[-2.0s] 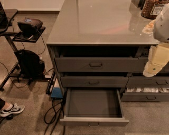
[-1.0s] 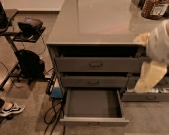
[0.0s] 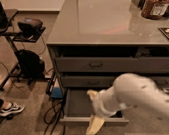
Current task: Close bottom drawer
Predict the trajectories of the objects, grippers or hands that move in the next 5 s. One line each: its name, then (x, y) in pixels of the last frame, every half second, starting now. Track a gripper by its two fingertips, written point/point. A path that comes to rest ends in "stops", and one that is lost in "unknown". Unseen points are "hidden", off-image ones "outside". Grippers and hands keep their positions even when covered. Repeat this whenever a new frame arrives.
robot gripper with yellow fingers: (88, 92)/(88, 134) (90, 109)/(90, 134) (90, 115)/(91, 134) (92, 115)/(94, 134) (97, 112)/(101, 134) (100, 113)/(105, 134) (101, 115)/(107, 134) (107, 120)/(110, 134) (112, 127)/(113, 134) (114, 134)/(114, 134) outside

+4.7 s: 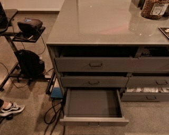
gray drawer with metal handle: (94, 107) (94, 107) (94, 107) (94, 107) (94, 106) (94, 103) (93, 100) (93, 100) (93, 98) (93, 95) (93, 94)
robot gripper with yellow fingers: outside (111, 134)/(110, 134) (109, 133)/(109, 134) (107, 130)/(107, 131) (107, 125)/(106, 127) (105, 121)/(104, 123) (103, 117)/(102, 119) (103, 114)/(102, 115) (103, 110)/(102, 112) (104, 108)/(103, 109) (105, 104)/(104, 106)

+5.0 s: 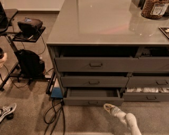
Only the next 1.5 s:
robot gripper with yellow fingers: (105, 104)/(104, 106) (106, 101)/(105, 102) (107, 99)/(104, 102) (107, 98)/(103, 103)

